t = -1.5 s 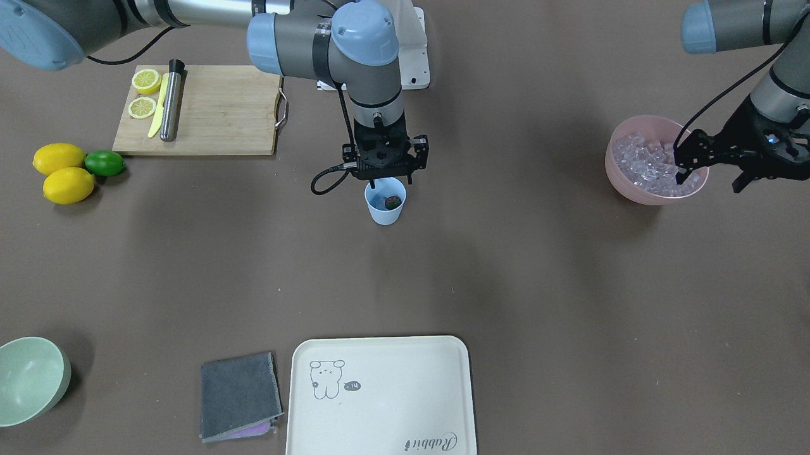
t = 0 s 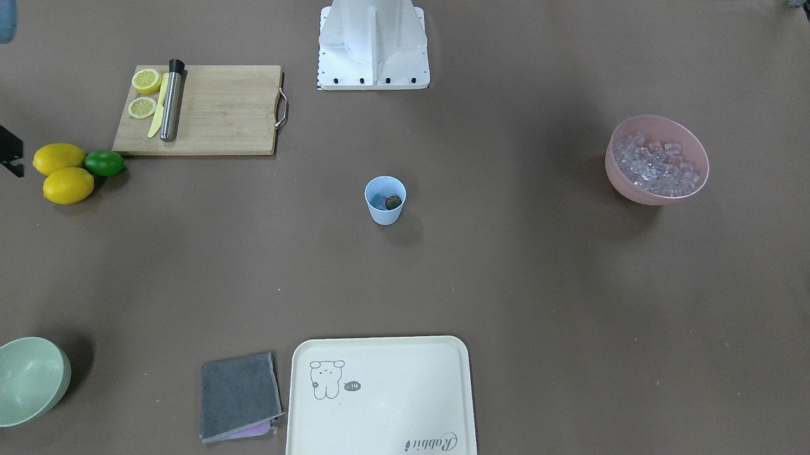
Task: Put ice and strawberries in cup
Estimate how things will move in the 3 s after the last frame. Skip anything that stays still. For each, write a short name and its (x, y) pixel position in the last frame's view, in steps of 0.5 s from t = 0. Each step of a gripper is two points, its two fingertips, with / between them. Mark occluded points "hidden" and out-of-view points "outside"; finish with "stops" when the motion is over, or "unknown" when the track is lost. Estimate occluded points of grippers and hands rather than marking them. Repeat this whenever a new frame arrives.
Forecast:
robot's right gripper: (20, 172)/outside outside outside outside stops

